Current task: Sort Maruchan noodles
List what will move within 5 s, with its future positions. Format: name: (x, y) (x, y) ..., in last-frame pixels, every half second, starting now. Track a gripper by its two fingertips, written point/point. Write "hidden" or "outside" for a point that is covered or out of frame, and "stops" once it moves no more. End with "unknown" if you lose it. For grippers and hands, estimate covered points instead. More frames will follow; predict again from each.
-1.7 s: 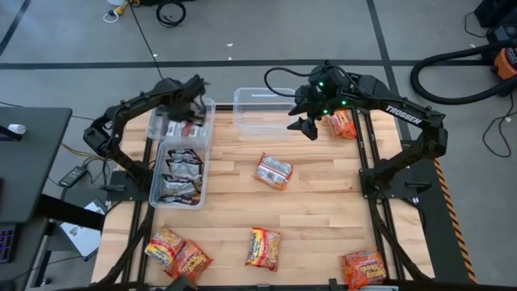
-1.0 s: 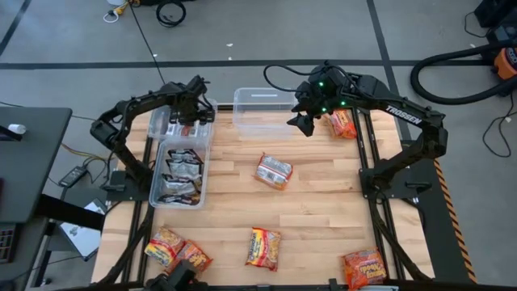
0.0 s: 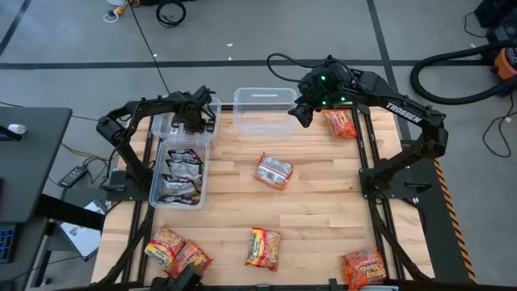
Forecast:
red and yellow noodle packet: (183, 126) (189, 122) (198, 116) (223, 108) (252, 96) (269, 91) (272, 89) (279, 87) (279, 101) (274, 106) (274, 108)
robot's left gripper: (198, 131)/(201, 132) (190, 119)/(191, 119) (186, 112)/(187, 112) (215, 106)/(215, 106) (244, 89)/(244, 89) (263, 90)/(263, 90) (263, 93)/(264, 95) (209, 98)/(218, 103) (185, 125)/(195, 127) (189, 132)/(199, 132) (189, 134)/(195, 134)
robot's right gripper: (288, 113)/(294, 104) (285, 127)/(289, 114) (281, 143)/(285, 129) (252, 142)/(260, 131) (260, 119)/(273, 105) (265, 103)/(278, 94) (269, 100)/(275, 96) (278, 99)/(285, 95) (280, 111)/(286, 108) (276, 116)/(281, 111) (277, 118)/(281, 113)

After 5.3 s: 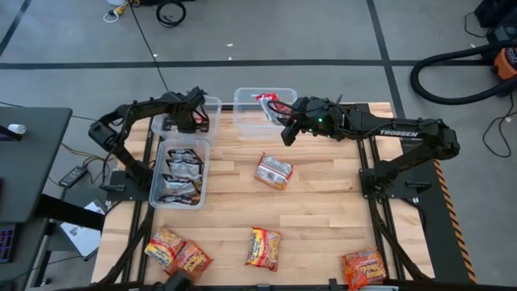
clear plastic container: (187, 119) (187, 119) (188, 118) (193, 118) (198, 118) (200, 117) (203, 117) (204, 116) (204, 116) (208, 115) (211, 115)
clear plastic container: (265, 111) (265, 111) (265, 111) (265, 111) (265, 111) (265, 111) (267, 111) (268, 111) (269, 111) (273, 111) (276, 111)
red and yellow noodle packet: (193, 122) (200, 121) (203, 117) (211, 118) (219, 121) (221, 120) (224, 120) (225, 118) (226, 118) (230, 118) (232, 118)
orange noodle packet: (189, 264) (189, 264) (189, 264) (189, 264) (189, 263) (191, 261) (191, 261) (191, 261) (192, 260) (197, 257) (199, 255)
robot's left gripper: (191, 133)/(192, 133) (197, 119)/(197, 119) (202, 115)/(202, 115) (206, 118)/(206, 118) (219, 130)/(219, 130) (220, 127)/(221, 126) (221, 125)/(225, 122) (222, 121)/(227, 118) (217, 121)/(224, 119) (219, 129)/(226, 126) (227, 124)/(232, 121)

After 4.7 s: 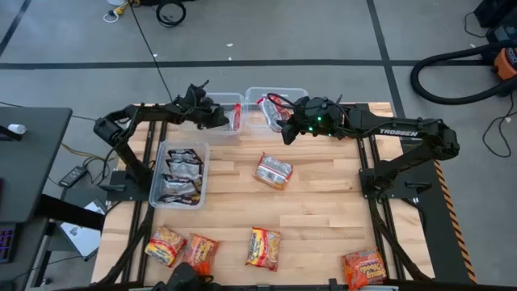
red and yellow noodle packet: (275, 113) (259, 112) (244, 110) (246, 103) (252, 94) (257, 87) (255, 87) (246, 80) (225, 84) (209, 117) (206, 117)
robot's left gripper: (226, 125)/(231, 122) (227, 123)/(232, 120) (226, 113)/(230, 112) (220, 97)/(222, 101) (236, 100)/(238, 99) (255, 98)/(261, 95) (251, 91)/(258, 90) (251, 87)/(253, 86) (218, 81)/(222, 81) (206, 113)/(210, 113) (205, 119)/(209, 119)
robot's right gripper: (277, 122)/(281, 118) (271, 123)/(275, 119) (244, 122)/(248, 118) (254, 101)/(260, 98) (264, 93)/(270, 88) (261, 96)/(265, 90) (257, 98)/(260, 92) (255, 105)/(260, 96) (273, 133)/(282, 118) (288, 137)/(296, 121) (296, 149)/(302, 133)

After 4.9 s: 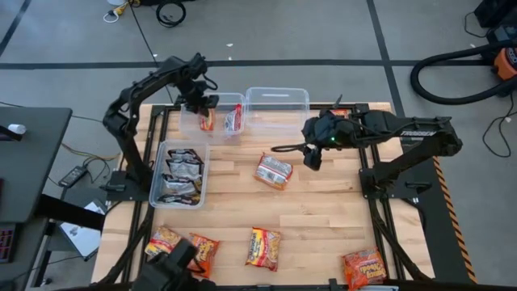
red and yellow noodle packet: (207, 117) (204, 118) (204, 119) (208, 121) (227, 118) stops
robot's left gripper: (205, 117)/(209, 117) (197, 116)/(201, 117) (197, 117)/(205, 120) (206, 123)/(209, 125) (222, 118)/(222, 119) (232, 119)/(232, 119) (228, 117)/(233, 117) (222, 108)/(228, 110) (216, 92)/(220, 98) (217, 117)/(214, 127) (217, 172)/(219, 182)
robot's right gripper: (296, 149)/(302, 133) (296, 149)/(302, 133) (296, 147)/(302, 132) (298, 150)/(305, 134) (301, 152)/(307, 137) (304, 158)/(311, 144) (305, 144)/(315, 131) (322, 134)/(335, 126) (308, 164)/(313, 149) (288, 208)/(285, 191) (288, 222)/(287, 204)

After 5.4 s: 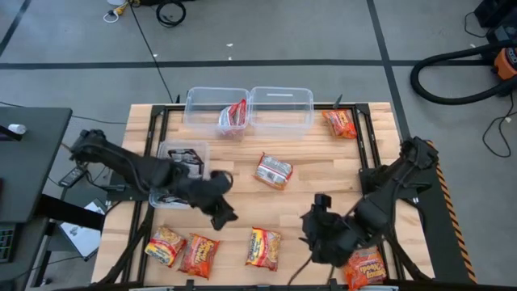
red and yellow noodle packet: (263, 248) (263, 248) (263, 248) (264, 248) (264, 242) (257, 211) (243, 165) (218, 110) (203, 103) (201, 110) (202, 112)
robot's left gripper: (233, 209)/(238, 217) (238, 244)/(246, 250) (244, 252)/(253, 256) (249, 250)/(258, 254) (252, 248)/(259, 251) (261, 229)/(262, 229) (240, 176)/(240, 176) (208, 106)/(208, 106) (195, 98)/(195, 98) (197, 105)/(197, 105) (197, 110)/(198, 111)
robot's right gripper: (300, 239)/(301, 219) (309, 247)/(309, 227) (307, 244)/(309, 225) (306, 245)/(309, 226) (306, 248)/(308, 229) (313, 243)/(315, 224) (312, 240)/(315, 221) (310, 240)/(313, 221) (307, 242)/(312, 224) (307, 246)/(312, 229) (312, 256)/(317, 239)

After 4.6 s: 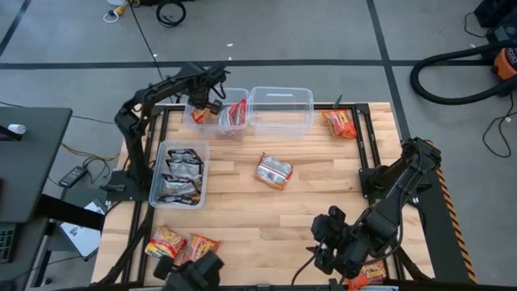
red and yellow noodle packet: (165, 246) (165, 246) (165, 246) (165, 246) hidden (165, 246) (165, 246) (165, 246) (167, 246) (173, 247) (184, 248)
orange noodle packet: (199, 255) (199, 255) (199, 255) (199, 255) (199, 255) (199, 255) (199, 255) (199, 255) (199, 256) (203, 256) (210, 258)
robot's left gripper: (198, 107)/(198, 107) (196, 111)/(197, 112) (195, 115)/(198, 117) (193, 176)/(196, 180) (167, 241)/(177, 248) (174, 266)/(186, 268) (157, 270)/(166, 277) (154, 245)/(150, 256) (153, 252)/(150, 262) (171, 250)/(168, 259) (172, 250)/(172, 250)
robot's right gripper: (308, 249)/(313, 232) (312, 255)/(317, 238) (308, 245)/(311, 226) (303, 237)/(305, 219) (301, 233)/(302, 214) (295, 231)/(295, 212) (296, 231)/(295, 212) (301, 235)/(301, 215) (303, 236)/(304, 217) stops

